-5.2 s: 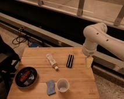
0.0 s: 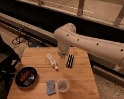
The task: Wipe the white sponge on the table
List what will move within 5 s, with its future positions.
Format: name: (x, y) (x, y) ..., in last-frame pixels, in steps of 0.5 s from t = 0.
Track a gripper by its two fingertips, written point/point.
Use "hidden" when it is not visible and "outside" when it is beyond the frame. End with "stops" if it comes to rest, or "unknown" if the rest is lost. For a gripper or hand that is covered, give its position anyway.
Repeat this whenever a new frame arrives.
robot's right gripper: (62, 68)/(61, 55) (59, 70)/(57, 56) (57, 74)/(55, 59) (57, 77)/(55, 61) (55, 78)/(53, 63) (51, 86)/(50, 70) (48, 89)/(47, 73) (48, 89)/(46, 74) (47, 89)/(45, 74) (47, 89)/(45, 74) (47, 90)/(45, 75)

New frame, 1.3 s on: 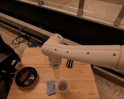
robot's right gripper: (57, 77)/(55, 62) (56, 76)/(54, 61) (52, 84)/(52, 67) (50, 88)/(48, 72) (48, 90)/(46, 73) (48, 89)/(46, 73) (47, 89)/(45, 73) (47, 90)/(45, 74) (48, 91)/(46, 77) (49, 95)/(47, 81) (49, 94)/(47, 84)

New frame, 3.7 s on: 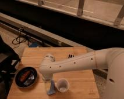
robot's right gripper: (47, 90)/(45, 75) (48, 93)/(46, 79) (49, 96)/(47, 83) (49, 92)/(47, 85) (48, 91)/(48, 85) (49, 92)/(47, 82) (48, 91)/(47, 82) (48, 90)/(47, 80) (49, 91)/(47, 79) (49, 91)/(48, 80) (49, 87)/(49, 84)

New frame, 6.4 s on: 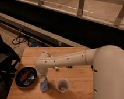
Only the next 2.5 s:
blue-gray sponge: (44, 85) (48, 83) (51, 81) (47, 80) (46, 85) (50, 80)
robot's right gripper: (41, 80)/(40, 79) (45, 81)/(45, 81) (48, 76)/(48, 75) (43, 75)/(43, 74) (42, 81)/(42, 80) (49, 76)/(49, 76)

